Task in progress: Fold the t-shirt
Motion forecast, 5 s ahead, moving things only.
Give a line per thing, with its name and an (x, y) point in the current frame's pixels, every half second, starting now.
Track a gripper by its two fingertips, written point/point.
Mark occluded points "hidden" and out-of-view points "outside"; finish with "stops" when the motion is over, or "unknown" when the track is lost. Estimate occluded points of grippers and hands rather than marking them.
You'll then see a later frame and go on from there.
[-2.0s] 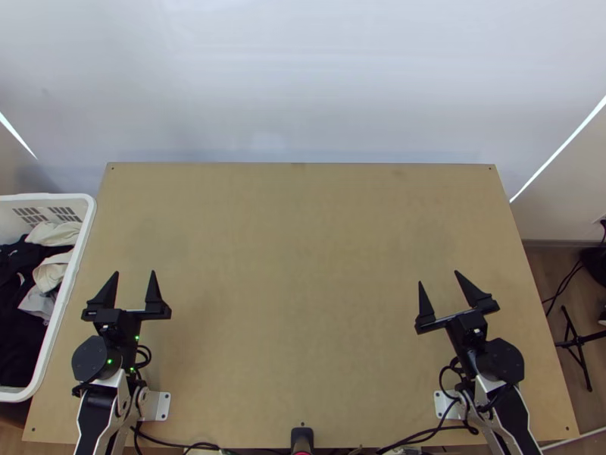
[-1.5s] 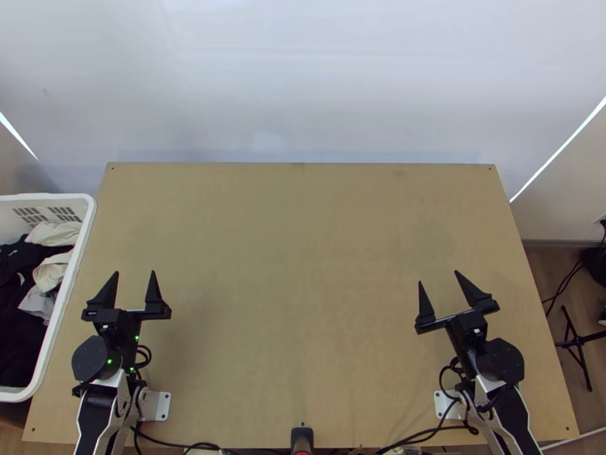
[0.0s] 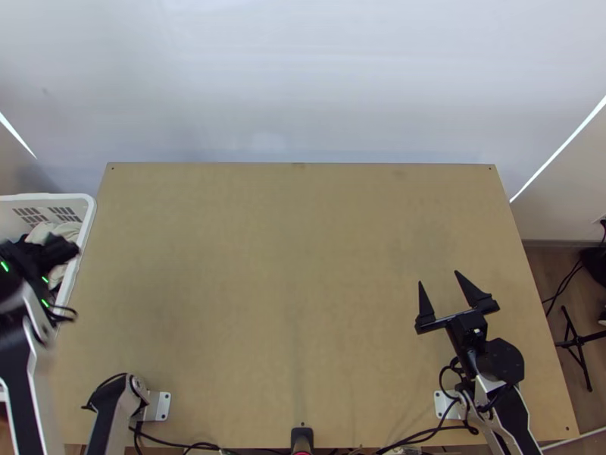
cream t-shirt: (54, 252) (54, 252) (54, 252) (54, 252) (51, 248) (43, 238) (34, 237) (33, 235) (62, 218) (164, 210) (277, 227)
robot's left gripper: (19, 252)/(59, 232) (2, 260)/(35, 239) (19, 263)/(50, 255) (25, 265)/(55, 263) (44, 271)/(60, 270) (13, 247)/(13, 247) outside outside outside (173, 64)/(173, 64) (322, 70)/(322, 70)

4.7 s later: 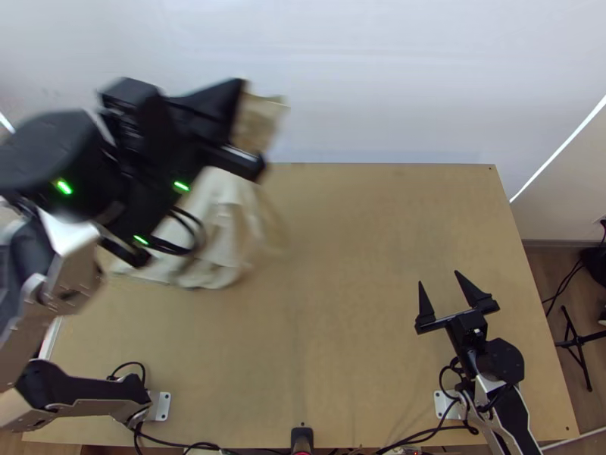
cream t-shirt: (213, 213) (320, 237) (243, 263) (240, 283) stops
robot's left gripper: (256, 76)/(256, 76) (263, 60)/(263, 60) (90, 165)/(90, 165) (91, 235)/(91, 235) (105, 227)/(105, 227) (63, 203)/(92, 190) (73, 243)/(108, 234) (78, 301)/(116, 290) (66, 318)/(106, 304) (67, 315)/(106, 298) (74, 313)/(111, 296)
robot's right gripper: (416, 283)/(454, 271) (416, 283)/(454, 271) (416, 283)/(454, 271) (416, 283)/(454, 271) (416, 283)/(454, 271) (416, 283)/(454, 271) (416, 283)/(454, 271) (416, 283)/(454, 271) (416, 282)/(453, 272) (408, 268)/(442, 261) (343, 296)/(371, 282)

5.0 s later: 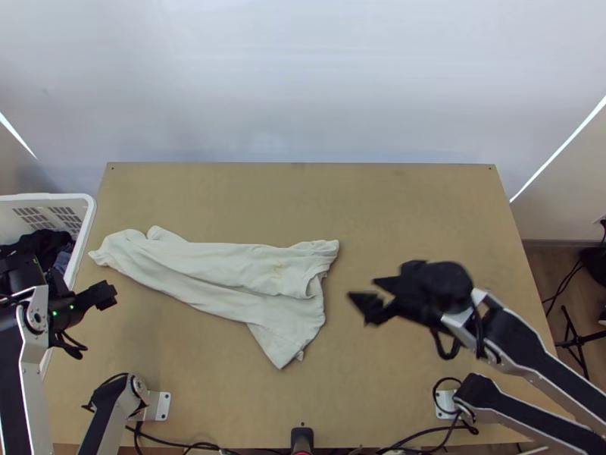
cream t-shirt: (239, 283) (239, 283) (239, 283) (239, 283) (239, 283) (239, 283) (239, 283) (238, 282) (239, 273) (253, 264) (256, 262)
robot's left gripper: (74, 313)/(111, 296) (77, 312)/(113, 295) (80, 305)/(116, 289) (78, 300)/(113, 285) (76, 301)/(110, 284) (75, 302)/(110, 285) (75, 302)/(110, 285) (74, 302)/(109, 285) (82, 298)/(117, 283) (98, 298)/(135, 289) (102, 286)/(137, 286)
robot's right gripper: (343, 296)/(371, 282) (338, 365)/(333, 319) (322, 379)/(304, 349) (304, 376)/(288, 355) (303, 366)/(292, 349) (305, 352)/(297, 340) (304, 350)/(296, 339) (291, 334)/(291, 334) (325, 271)/(325, 271) (367, 234)/(367, 234) (364, 231)/(364, 231)

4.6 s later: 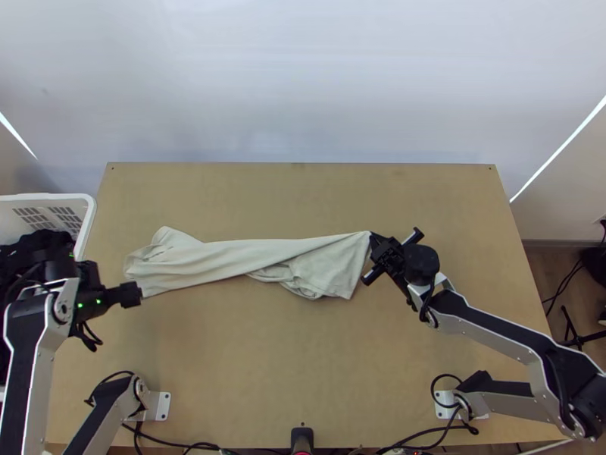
cream t-shirt: (256, 262) (256, 262) (256, 262) (254, 248) (254, 244) (255, 245) (255, 245) (255, 245) (256, 241) (273, 213) (299, 172)
robot's left gripper: (102, 302)/(138, 296) (106, 277)/(140, 278) (136, 251)/(137, 251) (155, 174)/(155, 174) (164, 168)/(185, 164) (145, 188)/(163, 172) (156, 217)/(171, 199) (161, 215)/(171, 203) (168, 203)/(168, 203) (114, 132)/(114, 132) (57, 95)/(57, 95)
robot's right gripper: (369, 232)/(369, 232) (363, 231)/(364, 230) (361, 231)/(361, 231) (367, 234)/(367, 234) (367, 238)/(367, 238) (366, 241)/(366, 240) (365, 241)/(365, 241) (362, 245)/(362, 245) (365, 243)/(366, 242) (402, 164)/(402, 164) (459, 74)/(459, 74)

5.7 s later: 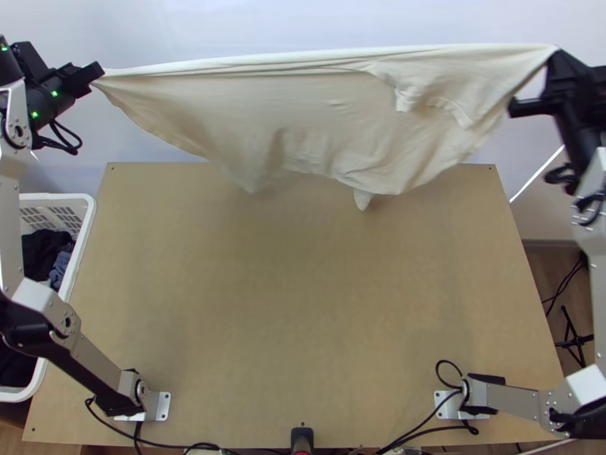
cream t-shirt: (336, 114) (312, 188) (289, 263) (303, 218) (318, 174) (319, 174) (301, 241) (283, 308) (285, 293) (284, 264) (284, 267)
robot's left gripper: (73, 74)/(73, 74) (5, 82)/(5, 82) (17, 157)/(17, 157) (88, 121)/(88, 121) (74, 55)/(74, 55) outside (74, 178)/(74, 178) (152, 201)/(152, 201) (170, 186)/(170, 186) (174, 172)/(174, 172) (180, 169)/(180, 169)
robot's right gripper: (568, 46)/(568, 46) outside (535, 229)/(535, 229) (467, 159)/(467, 159) (514, 67)/(514, 67) outside (505, 200)/(505, 200) (416, 234)/(416, 234) (413, 204)/(413, 204) (403, 178)/(403, 178) (397, 172)/(397, 172)

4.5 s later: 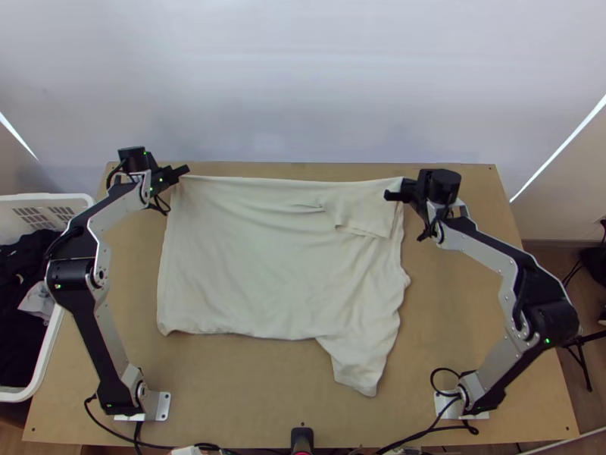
cream t-shirt: (284, 264) (284, 267) (284, 269) (284, 271) (284, 274) stops
robot's left gripper: (174, 172)/(174, 172) (180, 169)/(180, 169) (180, 177)/(180, 177) (174, 195)/(174, 195) (170, 211)/(170, 211) (166, 220)/(166, 220) (166, 230)/(169, 229) (137, 244)/(165, 235) (137, 243)/(166, 233) (144, 239)/(173, 230) (142, 240)/(172, 230)
robot's right gripper: (403, 178)/(403, 178) (397, 172)/(397, 172) (399, 178)/(399, 178) (400, 203)/(400, 203) (403, 217)/(403, 217) (401, 235)/(401, 235) (397, 243)/(400, 243) (395, 266)/(423, 269) (403, 314)/(422, 320) (388, 344)/(402, 349) (378, 347)/(392, 351)

